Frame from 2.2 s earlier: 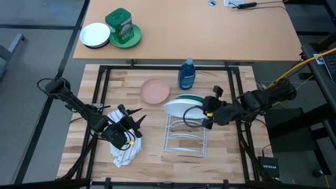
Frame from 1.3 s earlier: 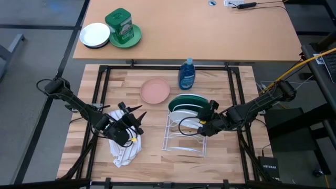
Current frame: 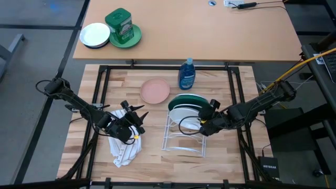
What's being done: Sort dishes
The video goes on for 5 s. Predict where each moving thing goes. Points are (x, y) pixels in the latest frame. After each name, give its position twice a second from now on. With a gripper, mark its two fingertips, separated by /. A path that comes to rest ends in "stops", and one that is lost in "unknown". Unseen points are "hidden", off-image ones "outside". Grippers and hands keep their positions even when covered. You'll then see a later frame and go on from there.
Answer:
pink plate: (155, 91) (155, 91) (155, 91) (155, 91) (155, 91) (154, 88) (154, 88) (154, 88) (154, 88) (153, 88) (152, 84)
robot's left gripper: (145, 106)/(148, 111) (145, 106)/(149, 112) (145, 107)/(149, 113) (149, 103)/(151, 108) (154, 97)/(156, 102) (157, 97)/(159, 102) (158, 100)/(159, 105) (157, 99)/(159, 104) (158, 101)/(158, 102) (159, 101)/(159, 101) (156, 96)/(156, 96)
robot's right gripper: (198, 119)/(200, 113) (200, 118)/(202, 112) (203, 117)/(205, 111) (205, 108)/(207, 102) (204, 105)/(207, 98) stops

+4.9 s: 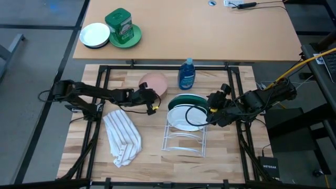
pink plate: (153, 85) (150, 79) (151, 78) (152, 78) (152, 78) (150, 81) (148, 84) (153, 86) (163, 93) (174, 112) (180, 123)
robot's left gripper: (158, 97)/(158, 97) (153, 93)/(153, 93) (156, 96)/(156, 96) (156, 97)/(156, 97) (156, 97)/(156, 97) (156, 99)/(156, 99) (156, 100)/(157, 102) (152, 112)/(152, 116) (145, 117)/(145, 120) (143, 111)/(144, 114) (143, 110)/(144, 114)
robot's right gripper: (204, 104)/(207, 97) (197, 100)/(202, 95) (189, 83)/(194, 81) (176, 75)/(180, 75) (162, 79)/(166, 78) (162, 79)/(164, 78) (164, 79)/(164, 79) (165, 78)/(165, 78) (184, 76)/(184, 76) (194, 100)/(194, 100) (195, 116)/(195, 116)

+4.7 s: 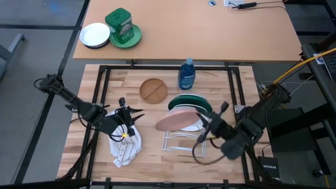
pink plate: (179, 120) (180, 124) (181, 124) (182, 127) (183, 129) (183, 131) (185, 132) (186, 133) (187, 134) (186, 136) (185, 138)
robot's right gripper: (194, 109)/(195, 109) (196, 115)/(196, 115) (196, 115)/(196, 115) (195, 113)/(196, 113) (192, 121)/(192, 121) (195, 125)/(196, 125) (198, 127)/(200, 125) (198, 129)/(201, 125) (200, 129)/(202, 126) (199, 133)/(201, 130) (198, 133)/(200, 130)

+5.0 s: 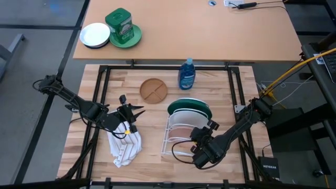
brown divided plate: (153, 91) (153, 91) (153, 91) (153, 91) (153, 91) (153, 91) (150, 88) (145, 84) (142, 86) (142, 94) (141, 94)
robot's left gripper: (144, 107)/(145, 110) (144, 107)/(145, 110) (144, 107)/(145, 110) (144, 105)/(145, 108) (148, 104)/(149, 107) (153, 100)/(154, 106) (153, 101)/(153, 103) (151, 96)/(151, 96) (149, 98)/(149, 98) (153, 108)/(153, 108) (153, 108)/(153, 108)
robot's right gripper: (198, 133)/(200, 130) (199, 134)/(201, 130) (200, 133)/(202, 130) (202, 133)/(204, 129) (205, 127)/(207, 123) (205, 119)/(207, 115) (204, 117)/(207, 113) (200, 120)/(202, 116) (194, 108)/(197, 105) (177, 106)/(180, 103) (161, 99)/(164, 98)

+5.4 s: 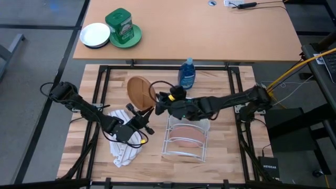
brown divided plate: (142, 94) (142, 94) (142, 94) (143, 93) (142, 93) (141, 94) (142, 94) (148, 94) (161, 107) (180, 139) (178, 160)
robot's left gripper: (153, 108)/(153, 108) (153, 107)/(153, 107) (153, 107)/(153, 107) (154, 107)/(154, 107) (154, 107)/(154, 107) (154, 107)/(155, 107) (154, 106)/(156, 109) (152, 113)/(155, 119) (142, 123)/(145, 128) (136, 129)/(140, 134) (139, 124)/(142, 130)
robot's right gripper: (157, 95)/(160, 93) (158, 99)/(161, 97) (157, 100)/(161, 98) (156, 99)/(159, 98) (153, 93)/(156, 92) (153, 92)/(154, 91) (154, 91)/(155, 90) (157, 88)/(159, 87) (173, 99)/(175, 98) (194, 132)/(195, 130) (191, 155)/(192, 153)

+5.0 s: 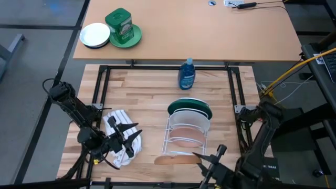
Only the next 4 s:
brown divided plate: (178, 160) (179, 157) (182, 151) (177, 125) (183, 112) (191, 128) (187, 141) (184, 150) (186, 154)
robot's left gripper: (139, 124)/(142, 130) (140, 126)/(143, 132) (140, 126)/(143, 132) (151, 125)/(152, 130) (157, 119)/(157, 119) stops
robot's right gripper: (191, 155)/(192, 153) (190, 154)/(192, 152) (193, 148)/(194, 146) (188, 119)/(189, 117) (195, 97)/(196, 95) (206, 122)/(207, 120) (196, 137)/(197, 135) (193, 145)/(193, 143) (193, 150)/(194, 147)

